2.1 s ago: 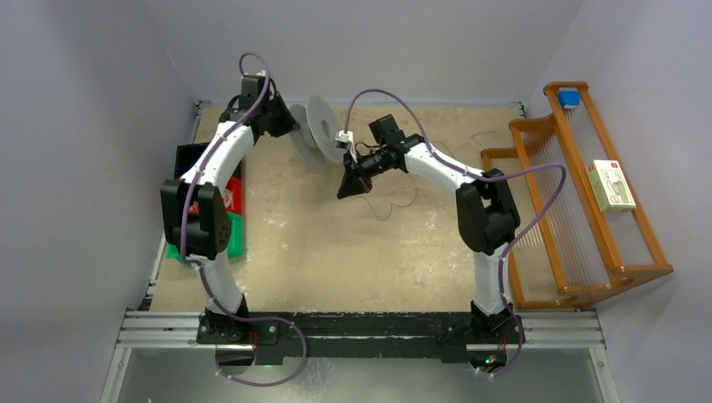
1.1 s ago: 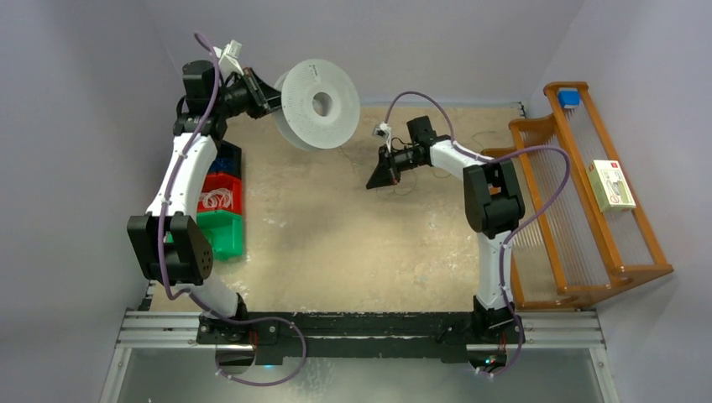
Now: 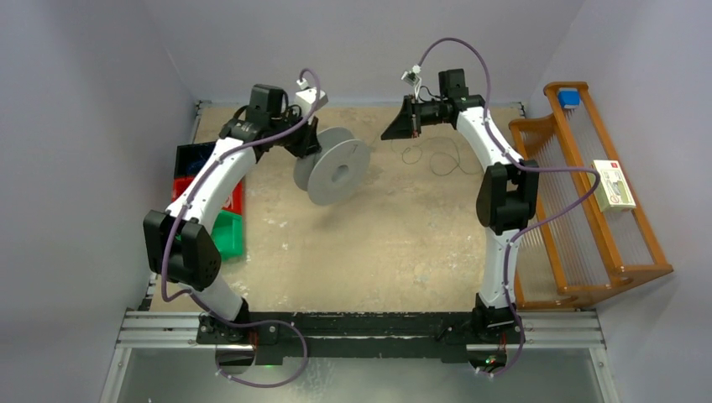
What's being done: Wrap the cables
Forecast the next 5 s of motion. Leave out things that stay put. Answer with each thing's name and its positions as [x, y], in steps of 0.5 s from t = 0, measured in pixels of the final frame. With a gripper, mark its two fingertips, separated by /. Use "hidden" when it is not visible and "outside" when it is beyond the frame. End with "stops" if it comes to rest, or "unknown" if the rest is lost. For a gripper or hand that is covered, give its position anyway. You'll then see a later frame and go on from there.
white cable spool: [333, 166] [335, 148] [339, 150] [329, 141] [318, 124] [314, 116] [323, 119] [325, 126] [327, 141] [327, 151] [321, 143]
thin green cable: [428, 157] [417, 160] [414, 166] [402, 177] [419, 208] [412, 200] [408, 195] [396, 187] [384, 180] [373, 178] [370, 174]
robot's left gripper: [319, 147]/[320, 148] [318, 139]/[319, 140] [323, 144]/[324, 144] [309, 130]/[311, 130] [300, 118]/[301, 118] [295, 113]/[296, 113] [300, 107]/[300, 107] [300, 114]/[301, 114] [309, 135]/[311, 136] [315, 136]/[316, 136] [309, 130]/[310, 131]
robot's right gripper: [381, 137]/[381, 137] [360, 143]/[360, 143] [342, 166]/[342, 166] [341, 201]/[341, 201] [353, 200]/[353, 200] [366, 189]/[366, 189] [377, 165]/[378, 165] [386, 152]/[386, 152] [375, 135]/[375, 135] [345, 151]/[345, 151] [338, 165]/[338, 165]

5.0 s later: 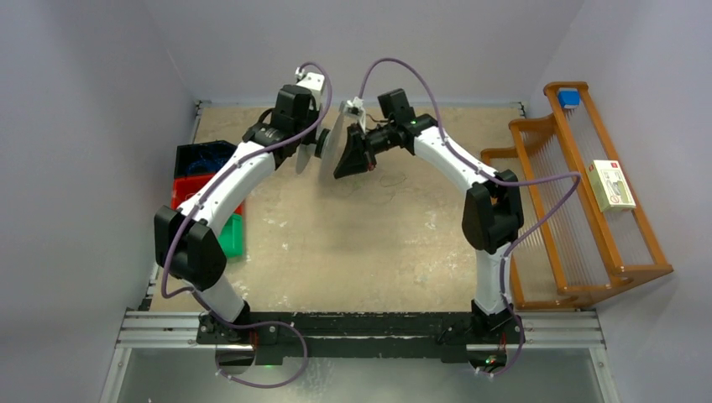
white cable spool: [320, 143] [317, 109] [306, 96] [298, 85] [317, 97] [329, 134] [335, 147] [337, 148] [332, 125] [322, 99] [328, 103]
thin green cable: [369, 174] [353, 222] [355, 201] [359, 179] [373, 158] [380, 158] [381, 154] [371, 190] [348, 224] [332, 213] [339, 200]
robot's left gripper: [307, 127]/[309, 128] [299, 98]/[301, 98] [271, 79]/[272, 79] [274, 72]/[276, 72] [298, 85]/[299, 85] [319, 119]/[320, 120] [324, 128]/[325, 129] [328, 133]/[330, 134] [325, 116]/[326, 117] [296, 85]/[297, 85] [304, 83]/[306, 83]
robot's right gripper: [333, 176]/[333, 176] [335, 205]/[334, 204] [335, 212]/[335, 212] [358, 188]/[358, 188] [376, 153]/[376, 153] [384, 135]/[384, 135] [371, 139]/[371, 139] [353, 155]/[353, 154] [342, 179]/[342, 179] [346, 190]/[345, 189] [358, 187]/[358, 187]

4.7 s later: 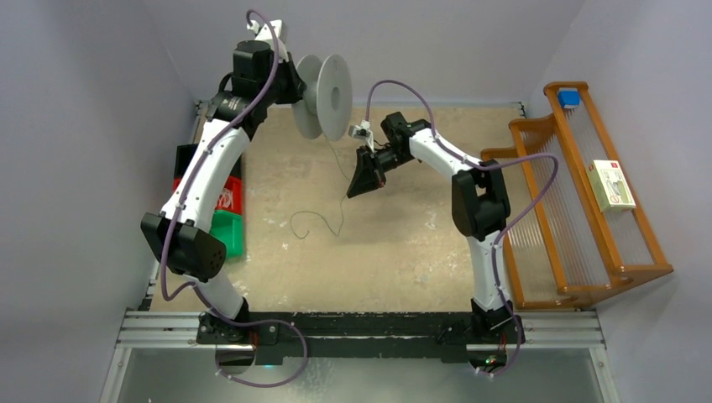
white cable spool: [323, 97] [331, 107] [335, 122] [340, 129] [344, 133] [343, 136] [343, 139] [344, 139] [339, 136] [332, 137] [331, 140]
thin green cable: [327, 209] [345, 196] [348, 192] [349, 186] [354, 180] [367, 173] [381, 164] [394, 155] [396, 154] [416, 155] [357, 186]
robot's left gripper: [302, 84]/[304, 84] [310, 89]/[312, 89] [316, 107]/[317, 107] [321, 114]/[323, 114] [324, 115]/[325, 115] [325, 118]/[325, 119] [321, 118]/[322, 118] [331, 120]/[332, 121] [327, 119]/[328, 120] [320, 119]/[322, 120] [317, 124]/[319, 125]
robot's right gripper: [347, 195]/[347, 195] [370, 178]/[370, 178] [371, 178]/[371, 178] [373, 172]/[373, 172] [380, 163]/[380, 163] [389, 155]/[389, 155] [390, 146]/[390, 146] [388, 143]/[388, 143] [389, 131]/[389, 131] [387, 129]/[387, 129] [357, 166]/[356, 165]

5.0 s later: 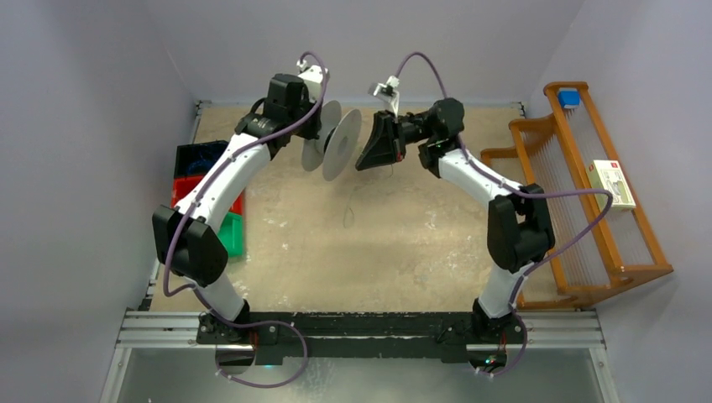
white cable spool: [332, 140] [327, 121] [326, 114] [325, 113] [327, 134] [328, 150] [333, 134] [335, 114] [333, 98] [336, 105] [341, 127]
thin green cable: [356, 187] [371, 211] [386, 192] [393, 170] [400, 158] [393, 146] [369, 151] [352, 161] [350, 159] [359, 154] [368, 157]
robot's left gripper: [317, 124]/[319, 125] [308, 112]/[310, 112] [294, 80]/[295, 80] [303, 94]/[303, 95] [326, 123]/[327, 124] [321, 131]/[322, 132] [319, 120]/[320, 120] [322, 96]/[323, 96] [299, 92]/[301, 92] [313, 85]/[313, 84] [320, 105]/[321, 106]
robot's right gripper: [357, 165]/[356, 164] [350, 182]/[350, 182] [356, 180]/[356, 180] [376, 165]/[376, 165] [387, 153]/[386, 154] [393, 139]/[393, 139] [368, 156]/[368, 156] [355, 178]/[355, 178] [352, 178]/[352, 178] [370, 168]/[370, 168] [378, 162]/[378, 163]

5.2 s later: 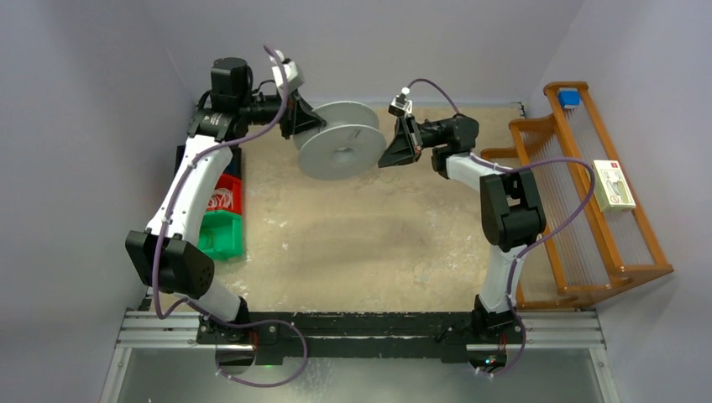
white cable spool: [339, 140] [336, 140] [338, 148] [344, 154] [348, 157] [352, 164] [359, 165] [359, 164] [356, 162] stops
thin green cable: [368, 159] [363, 155] [359, 153] [354, 156] [354, 159] [373, 163] [385, 208] [390, 227] [388, 225] [391, 227] [401, 217]
robot's left gripper: [325, 119]/[325, 120] [319, 125]/[320, 126] [325, 134]/[326, 135] [337, 141]/[338, 142] [335, 140]/[337, 141] [335, 155]/[336, 154] [343, 155]/[344, 155] [342, 153]/[343, 153] [337, 150]/[338, 150] stops
robot's right gripper: [379, 163]/[379, 163] [379, 162]/[379, 163] [375, 156]/[375, 156] [359, 161]/[359, 161] [355, 161]/[353, 170] [387, 140]/[381, 150] [390, 110]/[395, 97] [397, 155]/[415, 130] [408, 229]/[411, 201] [404, 243]/[405, 222] [417, 218]/[417, 218]

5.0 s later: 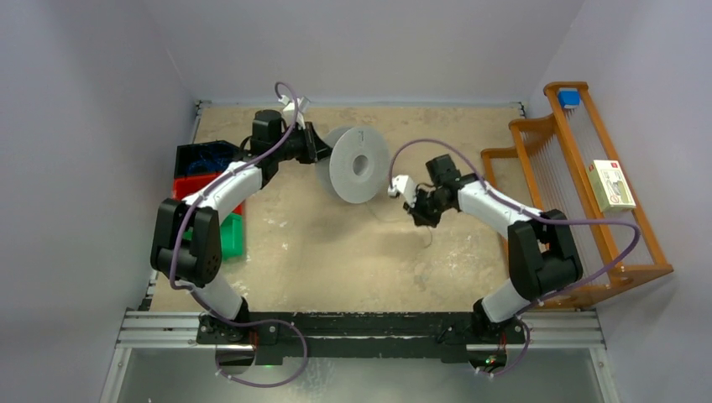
white cable spool: [353, 164] [354, 178] [356, 185] [355, 174] [354, 169] [353, 165] [355, 166] [355, 170] [356, 175] [364, 176] [373, 176]
thin green cable: [400, 219] [405, 174] [388, 165] [363, 169] [356, 168] [355, 165] [356, 167] [357, 173] [358, 178] [367, 181] [375, 183]
robot's left gripper: [334, 152]/[335, 152] [340, 161]/[341, 162] [344, 166]/[345, 167] [346, 160]/[347, 161] [343, 155]/[344, 156] [342, 150]/[343, 150] [340, 158]/[342, 158] [341, 170]/[342, 169] [335, 175]/[336, 174] [334, 188]/[336, 184] [324, 194]/[334, 179]
robot's right gripper: [416, 223]/[416, 223] [414, 164]/[414, 164] [404, 153]/[404, 153] [368, 157]/[368, 157] [366, 155]/[366, 155] [351, 179]/[351, 179] [367, 166]/[367, 166] [364, 170]/[364, 170] [364, 184]/[364, 184] [374, 184]/[374, 184] [385, 179]/[385, 179]

